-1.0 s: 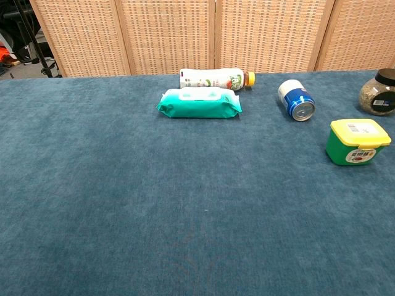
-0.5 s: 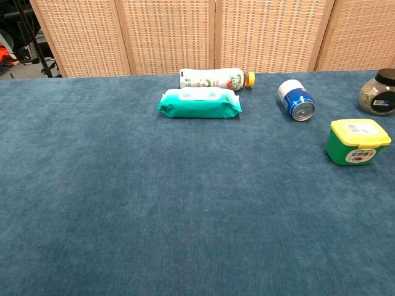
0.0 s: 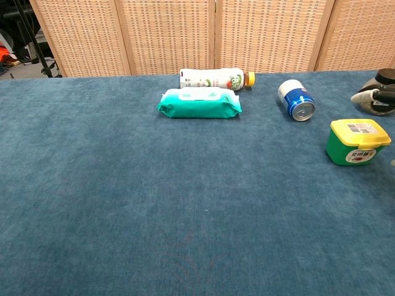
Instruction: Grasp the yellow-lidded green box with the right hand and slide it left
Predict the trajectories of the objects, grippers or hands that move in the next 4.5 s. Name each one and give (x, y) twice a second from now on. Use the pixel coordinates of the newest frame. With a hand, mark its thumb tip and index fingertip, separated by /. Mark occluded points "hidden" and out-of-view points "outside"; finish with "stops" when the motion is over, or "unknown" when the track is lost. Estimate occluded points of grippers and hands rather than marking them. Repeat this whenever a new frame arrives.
green box with yellow lid: (358, 142) (358, 142) (349, 145) (344, 171) (345, 166) (339, 160) (339, 160) (335, 155) (341, 160) (364, 191)
right five-fingered robot hand: (392, 163)/(352, 99) (381, 161)/(348, 108) (367, 157)/(345, 120) (370, 173)/(342, 144) (369, 159)/(344, 133) (379, 153)/(347, 101) (349, 181)/(315, 121) (341, 173)/(321, 131) (348, 175)/(328, 136) (375, 197)/(346, 166)

